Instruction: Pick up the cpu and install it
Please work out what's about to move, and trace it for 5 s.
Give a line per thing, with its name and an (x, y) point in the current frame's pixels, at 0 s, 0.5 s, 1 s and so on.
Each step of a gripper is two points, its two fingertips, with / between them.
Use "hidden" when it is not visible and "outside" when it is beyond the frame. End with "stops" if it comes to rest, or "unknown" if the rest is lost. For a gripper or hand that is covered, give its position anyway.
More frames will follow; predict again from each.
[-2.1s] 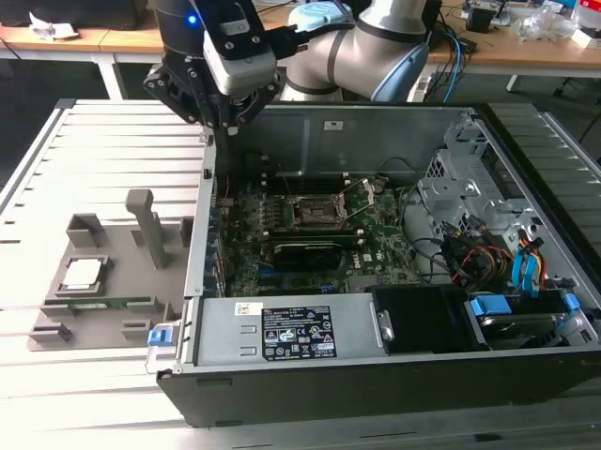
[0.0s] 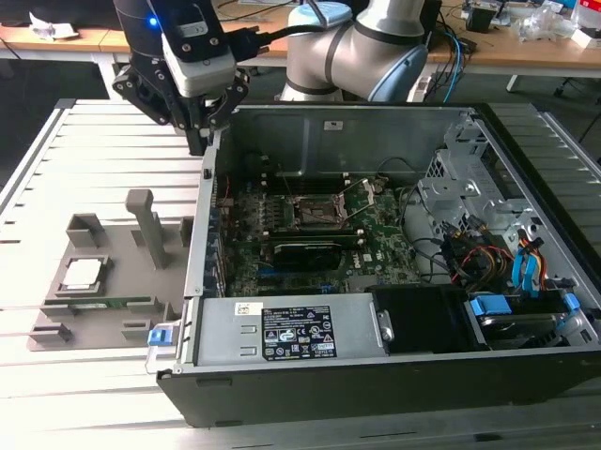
gripper: (201, 155)/(200, 155) (198, 155)/(198, 155) (190, 156)/(190, 156) (177, 156)/(177, 156) (154, 157)/(153, 157) (139, 160)/(139, 160) (116, 167)/(115, 167) (95, 170)/(95, 170) (88, 171)/(87, 171) (73, 172)/(72, 172) (54, 173)/(53, 173)

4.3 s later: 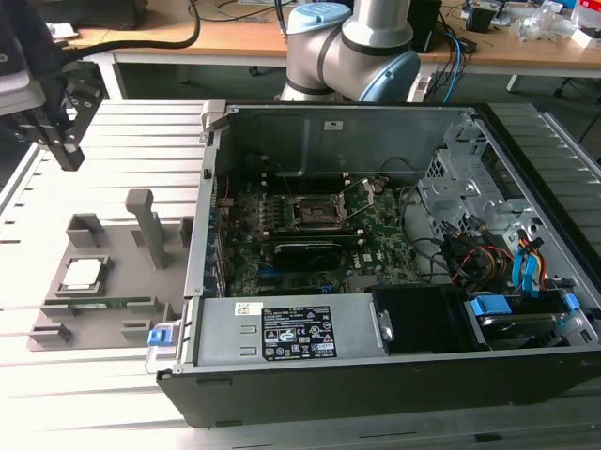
gripper: (81, 171)/(81, 171) (62, 172)/(61, 172) (44, 176)/(44, 176) (39, 180)/(38, 180) (39, 180)/(38, 180) (39, 180)/(38, 180) (42, 180)/(34, 180) (59, 179)/(15, 178) (60, 182)/(11, 182) (62, 186)/(14, 185) (63, 188)/(16, 188)

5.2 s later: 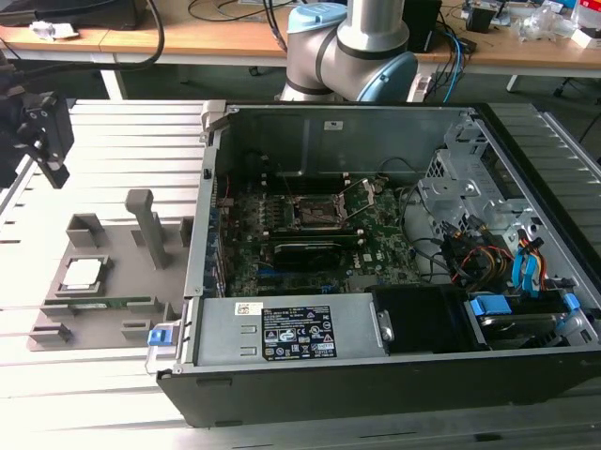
gripper: (64, 189)/(17, 189) (65, 192)/(18, 191) (67, 194)/(20, 194) (69, 197)/(22, 197) (71, 201)/(25, 200) (70, 203)/(24, 204) (72, 207)/(26, 207) (74, 211)/(29, 212) (77, 215)/(32, 216) (80, 220)/(35, 221) (82, 224)/(38, 225)

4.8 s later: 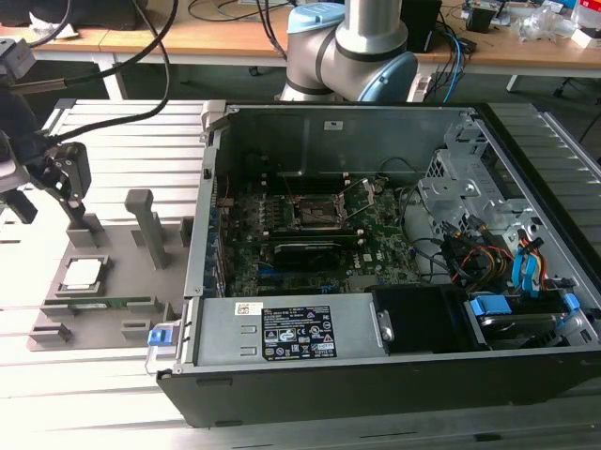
gripper: (81, 222)/(37, 223) (84, 228)/(41, 229) (86, 233)/(44, 234) (87, 237)/(45, 238) (88, 242)/(46, 243) (90, 248)/(50, 249) (92, 253)/(52, 254) (93, 257)/(53, 258) (92, 260)/(53, 261) (95, 265)/(56, 266) (97, 269)/(59, 270)

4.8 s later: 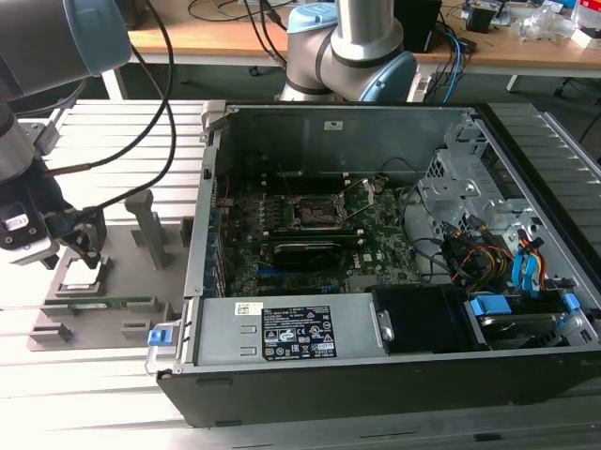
gripper: (96, 268)/(58, 269) (97, 271)/(59, 272) (98, 272)/(60, 274) (100, 274)/(62, 276) (102, 277)/(64, 279) (102, 277)/(64, 280) (102, 277)/(64, 280) (105, 276)/(62, 279) stops

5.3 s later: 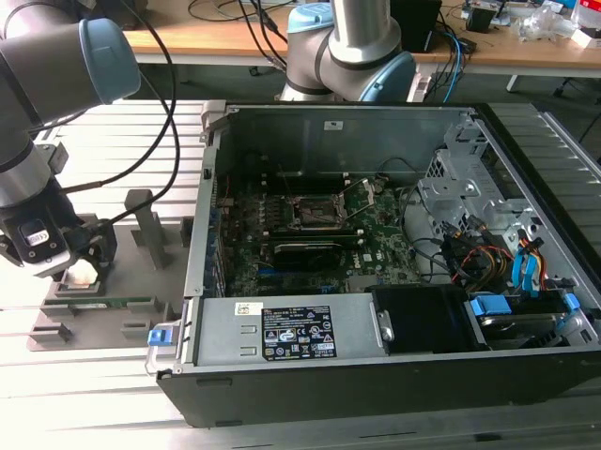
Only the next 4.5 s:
silver square CPU: (83, 273) (82, 273) (82, 273) (81, 271) (79, 269) (77, 266) (74, 262) (71, 257) (68, 253) (67, 250)
gripper: (107, 278)/(65, 281) (104, 278)/(69, 281) (103, 279)/(70, 281) (102, 277)/(69, 279) (101, 275)/(68, 278) (99, 272)/(65, 275) (96, 268)/(62, 270) (92, 262)/(58, 265) (90, 259)/(55, 261) (88, 256)/(53, 259)

